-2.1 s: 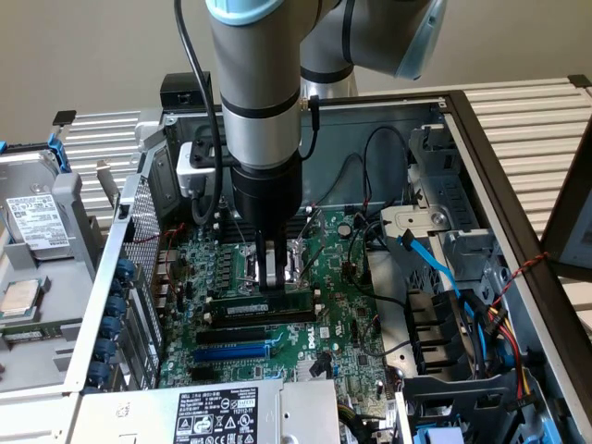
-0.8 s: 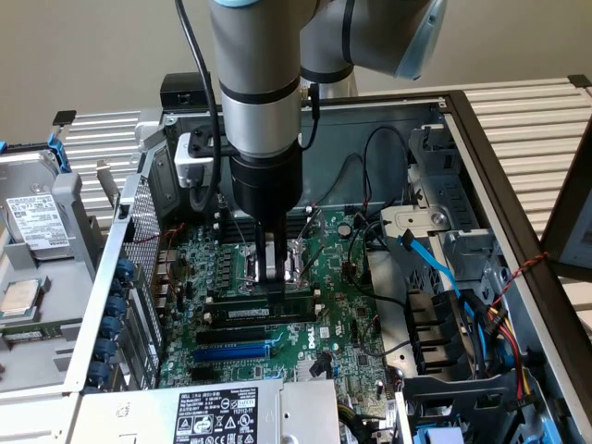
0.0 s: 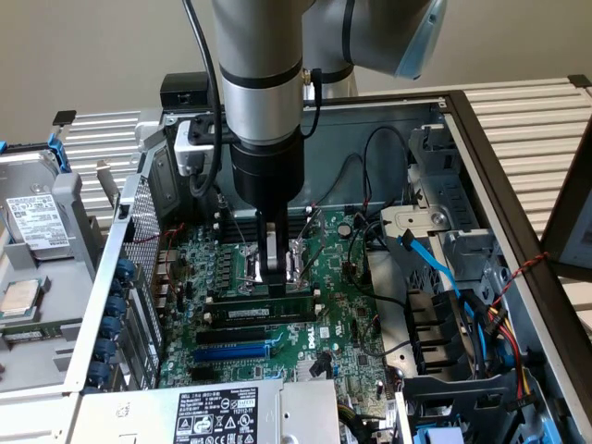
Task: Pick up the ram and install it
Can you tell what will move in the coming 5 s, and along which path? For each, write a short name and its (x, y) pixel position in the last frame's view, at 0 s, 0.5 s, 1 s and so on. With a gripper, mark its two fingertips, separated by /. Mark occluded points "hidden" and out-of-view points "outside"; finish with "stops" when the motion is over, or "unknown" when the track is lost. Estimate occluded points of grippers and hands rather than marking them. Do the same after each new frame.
black two-finger gripper: (278, 297)/(277, 285) (278, 296)/(277, 287) (278, 295)/(277, 288) (278, 294)/(277, 290) (282, 295)/(281, 291) (285, 299)/(284, 296) (286, 303)/(285, 299) (286, 304)/(285, 300) (286, 305)/(285, 301) (285, 302)/(284, 298) (280, 296)/(279, 293)

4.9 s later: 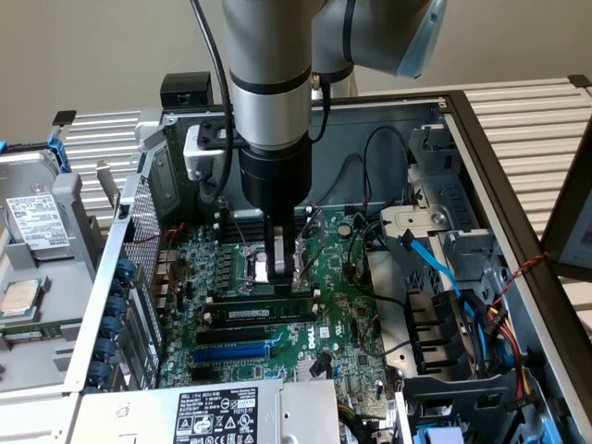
black two-finger gripper: (283, 296)/(282, 292) (266, 297)/(266, 293) (251, 297)/(251, 294) (246, 300)/(246, 296) (244, 299)/(244, 296) (246, 297)/(246, 294) (248, 295)/(248, 292) (250, 293)/(250, 290) (254, 292)/(254, 288) (261, 292)/(261, 288) (266, 291)/(266, 288)

